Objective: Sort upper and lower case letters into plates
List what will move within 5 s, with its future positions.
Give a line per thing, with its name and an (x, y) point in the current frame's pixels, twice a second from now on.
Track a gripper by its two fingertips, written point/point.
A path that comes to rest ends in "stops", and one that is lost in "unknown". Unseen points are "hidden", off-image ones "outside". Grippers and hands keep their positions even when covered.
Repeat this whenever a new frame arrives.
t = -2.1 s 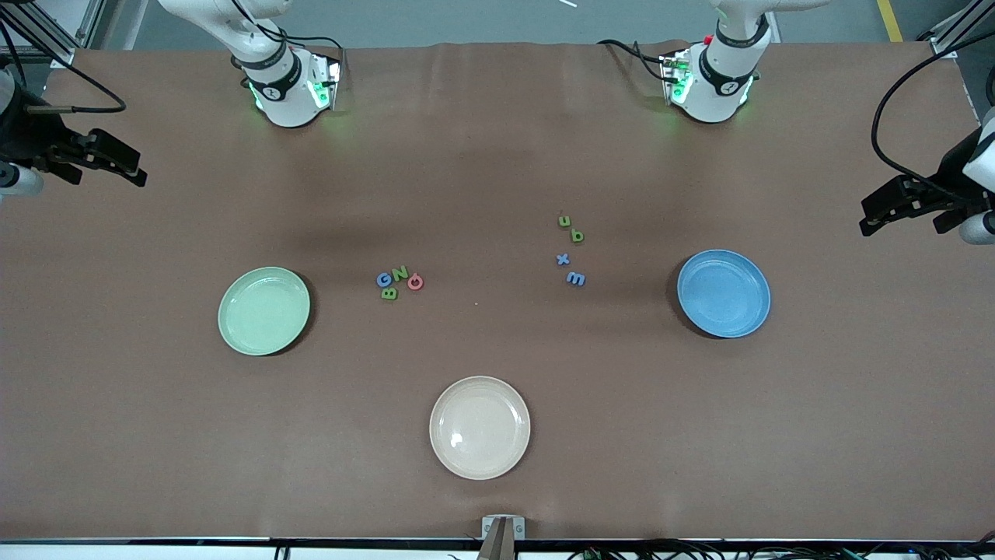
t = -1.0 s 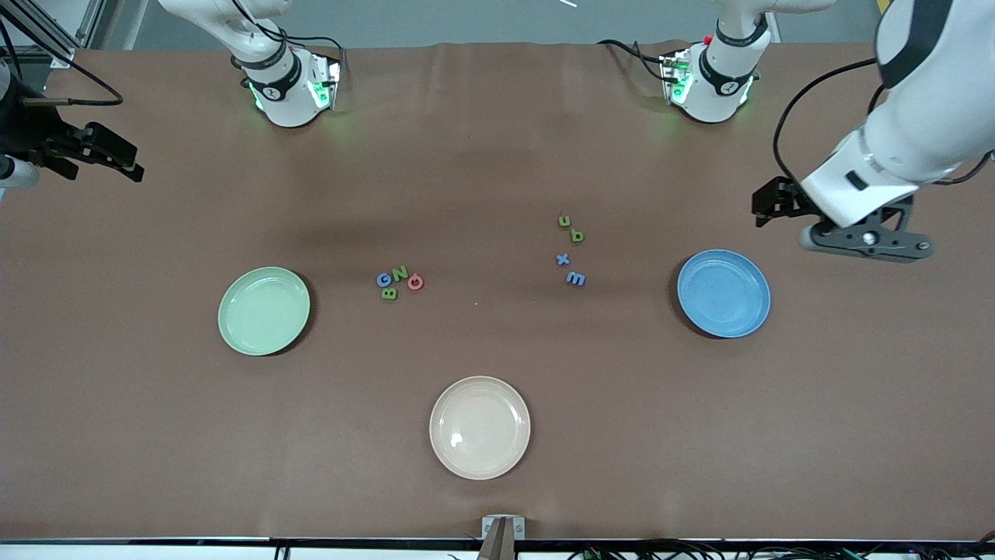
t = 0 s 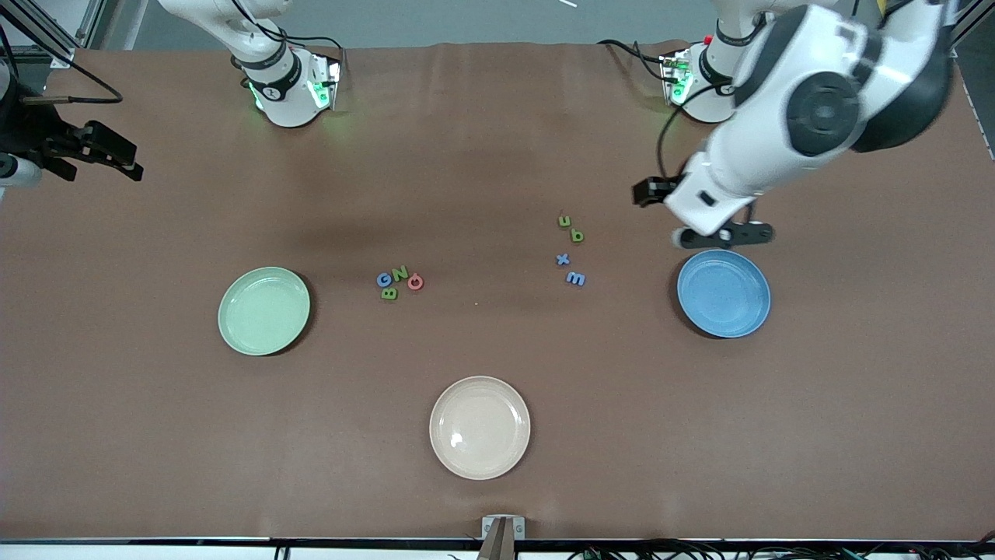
robot's left gripper: (639, 202)/(691, 198) (568, 195)/(612, 183) (540, 205)/(577, 192) (537, 213)/(572, 201) (546, 221)/(580, 210) (544, 232)/(577, 220) (545, 236)/(577, 224) (544, 235)/(574, 223) (545, 231)/(569, 222) (552, 229)/(563, 225) (556, 228)/(566, 224)
robot's right gripper: (78, 176)/(139, 176) (81, 183)/(141, 183) (95, 227)/(152, 228) (154, 262)/(205, 268) (286, 304)/(329, 313) (335, 307)/(375, 317) (363, 303)/(399, 311) (368, 295)/(401, 302) (373, 293)/(400, 298) (375, 295)/(389, 298) (289, 305)/(305, 306)

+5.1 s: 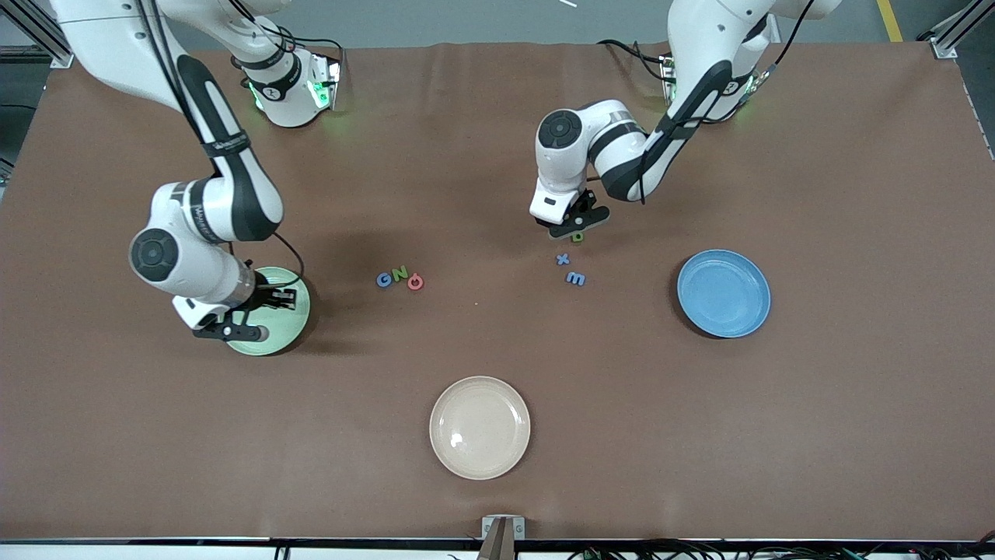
blue letter G: (384, 280) (384, 280) (384, 280) (384, 280) (384, 280) hidden hidden (384, 283) (382, 282) (357, 290) hidden
robot's left gripper: (559, 227)/(569, 223) (594, 221)/(606, 218) (707, 238)/(721, 239) (720, 258)/(733, 260) (740, 280)/(753, 282) (748, 290)/(760, 292) (735, 291)/(747, 293) (732, 290)/(744, 292) (728, 289)/(746, 292) (674, 270)/(718, 271) (585, 240)/(628, 233)
robot's right gripper: (277, 305)/(292, 305) (264, 300)/(279, 300) (260, 298)/(283, 300) (273, 296)/(310, 301) (337, 282)/(373, 294) (356, 280)/(391, 292) (356, 277)/(390, 289) (364, 272)/(398, 284) (372, 275)/(393, 282) (357, 283)/(370, 287) (273, 297)/(288, 298)

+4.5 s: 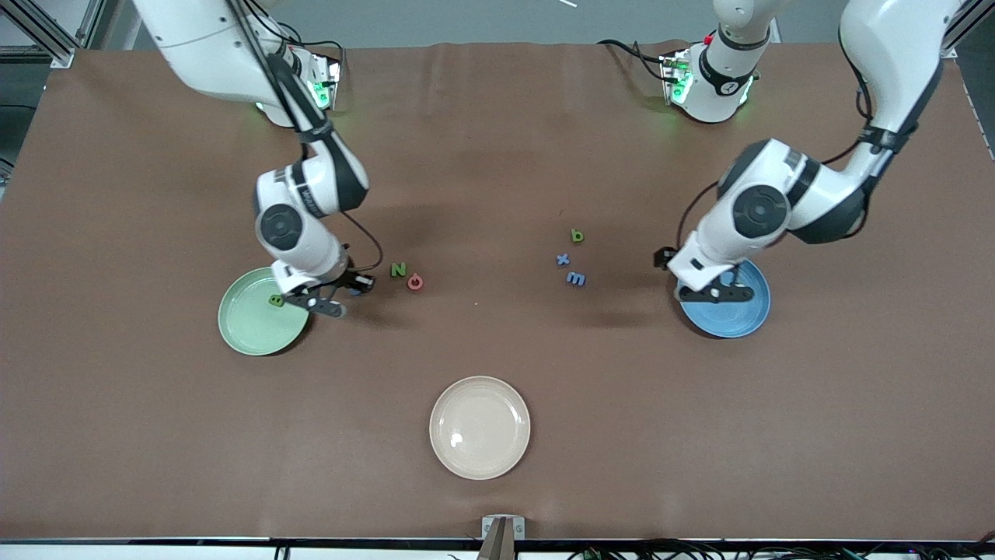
blue letter G: (355, 291) hidden hidden hidden (249, 308) stops
robot's left gripper: (668, 267)/(711, 267) (579, 238)/(621, 231) (557, 244)/(595, 234) (558, 251)/(595, 241) (558, 253)/(594, 242) (555, 247)/(590, 236) (556, 244)/(592, 234) (561, 243)/(587, 235) (563, 242)/(580, 237) stops
robot's right gripper: (351, 284)/(364, 288) (269, 298)/(284, 299) (252, 302)/(267, 302) (241, 306)/(255, 305) (232, 306)/(259, 304) (271, 297)/(310, 301) (340, 282)/(377, 291) (363, 274)/(400, 280) (373, 269)/(409, 274) (373, 265)/(410, 269) (384, 266)/(408, 267)

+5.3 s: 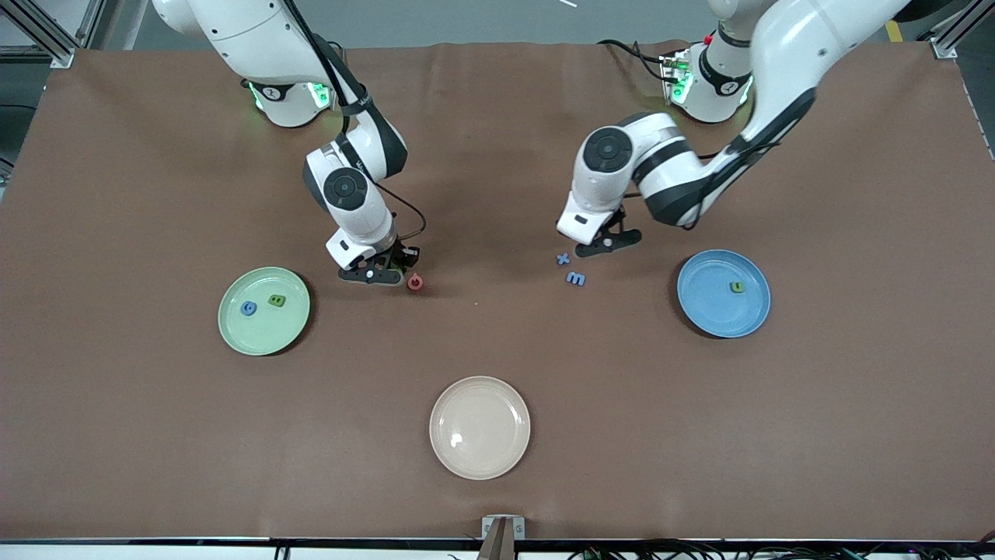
green letter N: (396, 269) (345, 297) (323, 306) (304, 313) (288, 319) stops
red letter Q: (415, 282) (415, 282) (415, 282) (415, 282) (415, 282) (415, 282) (415, 282) (415, 282) (415, 282) (407, 287) (368, 300)
robot's left gripper: (583, 237)/(595, 233) (680, 248)/(695, 248) (706, 262)/(720, 265) (713, 281)/(727, 283) (708, 279)/(721, 282) (709, 279)/(722, 281) (711, 278)/(724, 281) (694, 275)/(729, 281) (650, 267)/(692, 276) (574, 262)/(615, 275) (559, 272)/(597, 285)
robot's right gripper: (390, 267)/(403, 268) (345, 291)/(358, 292) (278, 316)/(292, 315) (278, 316)/(292, 315) (275, 315)/(297, 314) (292, 303)/(333, 308) (382, 276)/(420, 288) (411, 272)/(444, 283) (408, 277)/(429, 284) (412, 280)/(425, 284) (346, 298)/(361, 301)

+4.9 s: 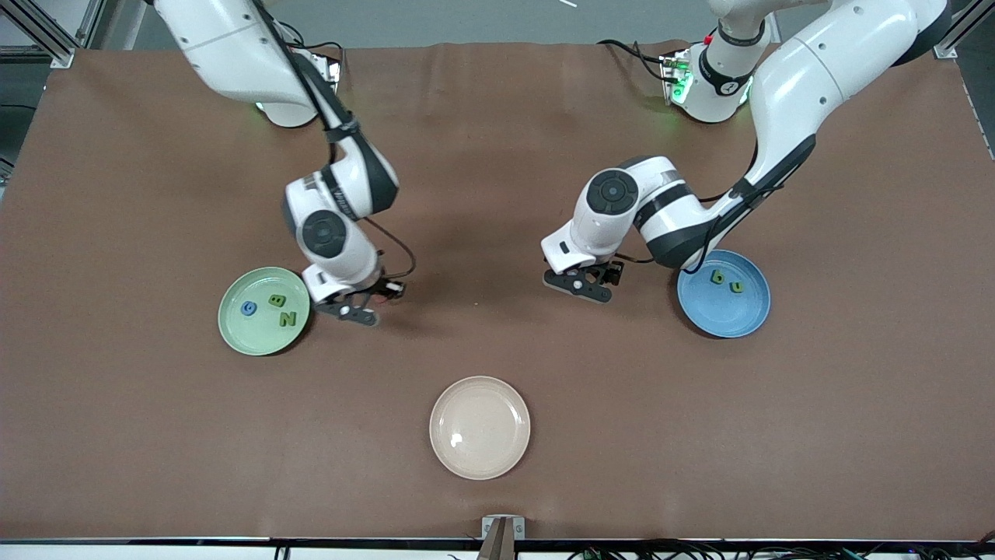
red letter Q: (378, 297) (333, 308) (289, 319) (266, 325) stops
robot's left gripper: (558, 270)/(598, 283) (555, 273)/(586, 284) (563, 278)/(587, 286) (560, 279)/(585, 287) (562, 278)/(587, 286) (563, 278)/(586, 286) (566, 279)/(582, 285) (574, 281)/(590, 286) (640, 284)/(658, 290) (690, 291)/(707, 299) (717, 297)/(733, 305)
robot's right gripper: (371, 292)/(385, 296) (270, 312)/(286, 313) (254, 321)/(269, 321) (256, 323)/(271, 322) (254, 322)/(269, 322) (241, 321)/(278, 320) (200, 305)/(244, 306) (131, 263)/(183, 265) (84, 256)/(142, 259) (83, 248)/(142, 252) (89, 239)/(147, 242)

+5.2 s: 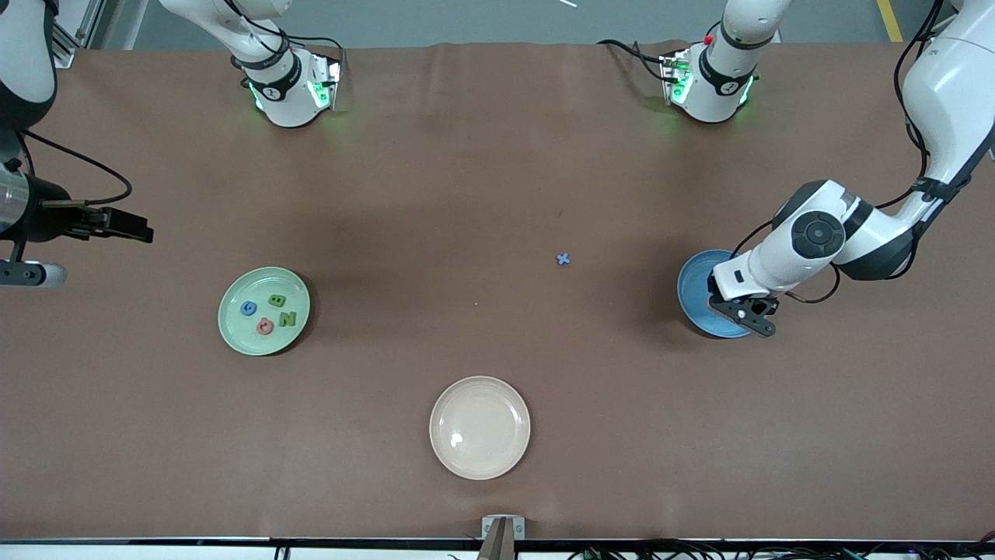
robot's left gripper: (718, 301)/(734, 309) (710, 306)/(726, 314) (709, 306)/(730, 318) (696, 282)/(737, 302) (599, 251)/(642, 256) (547, 255)/(587, 251) (544, 261)/(581, 256) (548, 262)/(579, 257) (551, 262)/(575, 258) (553, 261)/(570, 258) (555, 260)/(566, 259)
robot's right gripper: (92, 234)/(150, 236) (93, 217)/(152, 218) (79, 196)/(139, 199) (74, 183)/(135, 185) (79, 191)/(140, 191) stops

